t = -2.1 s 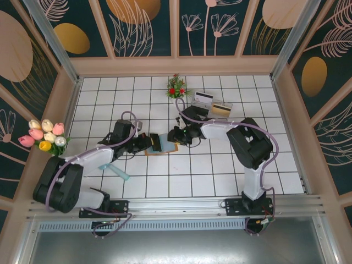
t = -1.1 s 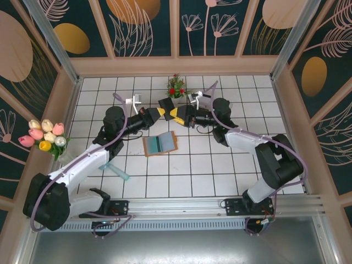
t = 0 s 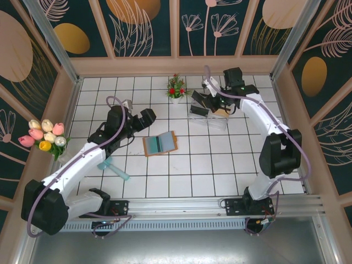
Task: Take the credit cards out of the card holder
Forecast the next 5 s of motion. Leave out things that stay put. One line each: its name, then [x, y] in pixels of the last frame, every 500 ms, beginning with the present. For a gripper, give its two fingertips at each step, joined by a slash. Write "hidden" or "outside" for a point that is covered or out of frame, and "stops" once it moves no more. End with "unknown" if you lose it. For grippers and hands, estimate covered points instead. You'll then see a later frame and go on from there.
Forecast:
black credit card: [201, 99] [199, 109] stops
robot's left gripper: [139, 120]/[153, 112] [139, 122]/[154, 114] [140, 124]/[154, 116] [140, 125]/[155, 117] [141, 126]/[156, 118] [142, 127]/[156, 119] [141, 127]/[156, 119] [134, 133]/[148, 124] [140, 144]/[146, 139] [147, 144]/[148, 144] [149, 144]/[150, 143]
robot's right gripper: [202, 103]/[202, 103] [200, 114]/[200, 113] [201, 113]/[201, 113] [202, 110]/[202, 110] [202, 108]/[202, 108] [201, 108]/[201, 107] [201, 110]/[202, 107] [201, 100]/[204, 95] [169, 125]/[173, 124] [157, 142]/[161, 143] [158, 142]/[161, 143]

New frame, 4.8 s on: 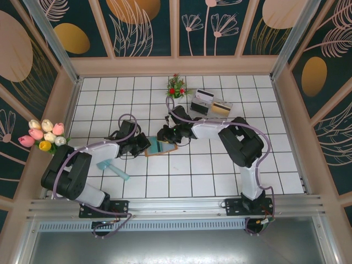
teal credit card: [156, 145] [156, 145] [157, 144] [161, 141] [167, 131] [173, 122] [172, 115] [171, 107] [169, 101] [169, 99] [177, 98]
robot's left gripper: [149, 143]/[150, 143] [149, 144]/[149, 144] [149, 144]/[149, 144] [149, 144]/[149, 144] [150, 130]/[156, 125] [163, 110]/[169, 110] [170, 110]/[170, 110] [167, 103]/[167, 103] [164, 97]/[164, 97] [163, 96]/[163, 96] [156, 104]/[164, 100]
robot's right gripper: [156, 141]/[160, 142] [157, 143]/[161, 144] [158, 144]/[159, 144] [166, 140]/[167, 140] [176, 124]/[177, 124] [177, 120]/[177, 120] [177, 114]/[177, 114] [181, 112]/[185, 111] [178, 107]/[180, 108] [174, 104]/[174, 104] [184, 100]/[184, 100]

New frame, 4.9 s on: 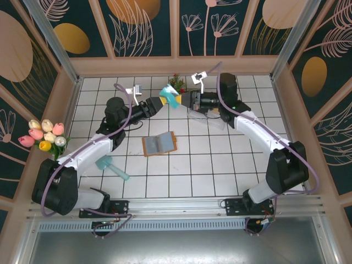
teal credit card: [171, 96] [201, 105] [219, 115] stops
robot's left gripper: [160, 100]/[165, 98] [148, 113]/[160, 107] [142, 117]/[155, 110] [140, 120]/[154, 112] [140, 120]/[154, 113] [141, 121]/[155, 113] [141, 121]/[155, 113] [134, 130]/[148, 121] [138, 143]/[145, 137] [143, 146]/[148, 143] [145, 145]/[149, 143]
robot's right gripper: [176, 100]/[177, 100] [212, 110]/[212, 110] [220, 116]/[220, 116] [219, 114]/[219, 114] [220, 112]/[220, 112] [220, 112]/[221, 110] [220, 110]/[221, 108] [206, 98]/[209, 94] [166, 130]/[167, 130] [162, 140]/[164, 141] [163, 143]/[165, 143]

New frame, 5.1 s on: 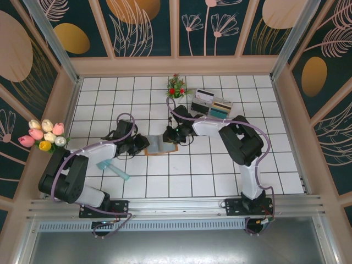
robot's left gripper: [146, 144]/[149, 142] [149, 141]/[152, 139] [155, 136]/[158, 134] [159, 136]/[162, 134] [164, 137]/[167, 134] [147, 131]/[152, 128] [144, 145]/[147, 143] [145, 149]/[145, 148] [144, 148]/[146, 148] [152, 140]/[152, 140] [159, 144]/[159, 143]
robot's right gripper: [163, 143]/[165, 143] [162, 143]/[165, 143] [161, 142]/[164, 143] [164, 137]/[168, 139] [169, 131]/[172, 133] [165, 134]/[170, 136] [162, 140]/[167, 142] [157, 141]/[162, 142] [150, 139]/[156, 140] stops

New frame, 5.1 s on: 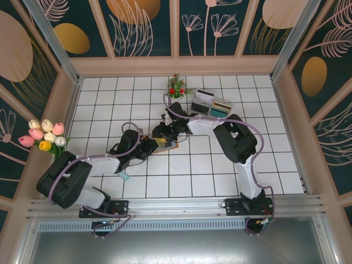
robot's left gripper: [159, 143]/[159, 143] [158, 148]/[158, 148] [157, 148]/[157, 148] [152, 147]/[152, 147] [134, 146]/[137, 143] [151, 136]/[154, 133] [157, 141]/[160, 139] [159, 142]/[161, 140] [162, 142]/[163, 141] [159, 141]/[159, 141] [157, 143]/[157, 143]
robot's right gripper: [152, 139]/[156, 141] [151, 139]/[156, 140] [159, 135]/[164, 136] [154, 140]/[159, 141] [147, 141]/[152, 142] [162, 133]/[166, 134] [169, 138]/[172, 139] stops

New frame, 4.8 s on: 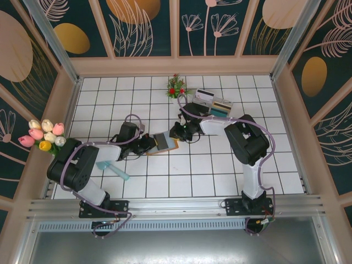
black credit card: [161, 141] [162, 142] [161, 142] [161, 142] [157, 142] [152, 135] [156, 120] [168, 106] [180, 93] [193, 93] [199, 104]
robot's left gripper: [157, 143]/[157, 142] [158, 143]/[158, 143] [158, 143]/[158, 143] [157, 143]/[158, 143] [153, 143]/[153, 143] [147, 136]/[147, 136] [153, 121]/[153, 121] [156, 113]/[157, 113] [148, 119]/[155, 112] [136, 126]/[150, 117] [130, 127]/[145, 118]
robot's right gripper: [169, 138]/[172, 139] [162, 139]/[164, 139] [168, 129]/[171, 129] [162, 139]/[165, 140] [163, 139]/[166, 140] [162, 130]/[167, 132] [162, 120]/[165, 124] [163, 114]/[163, 116] [172, 106]/[172, 106] [194, 99]/[194, 98] [198, 105]/[198, 105]

